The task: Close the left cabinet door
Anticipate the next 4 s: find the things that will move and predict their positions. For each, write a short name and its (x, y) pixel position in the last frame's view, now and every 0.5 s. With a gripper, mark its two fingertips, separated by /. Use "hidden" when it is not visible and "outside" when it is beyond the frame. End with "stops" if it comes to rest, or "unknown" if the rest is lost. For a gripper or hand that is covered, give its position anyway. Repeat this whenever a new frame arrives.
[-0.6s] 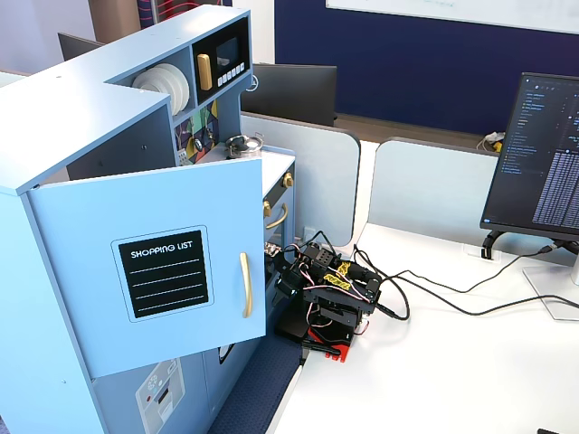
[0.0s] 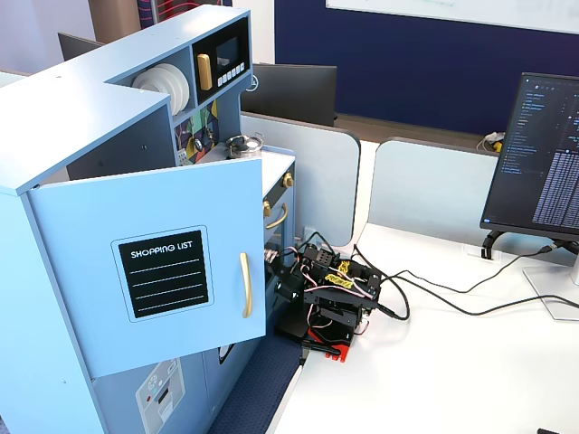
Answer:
light blue cabinet door with shopping list: (159, 262) (159, 262) (159, 262) (161, 262) (156, 255) (136, 239) (118, 233) stops
black robot gripper: (271, 307)/(274, 309) (280, 337)/(289, 340) (290, 367)/(303, 372) (262, 370)/(275, 377) (223, 356)/(233, 365) (175, 313)/(180, 324) (172, 290)/(176, 297) (215, 297)/(220, 301) (255, 301)/(259, 304)

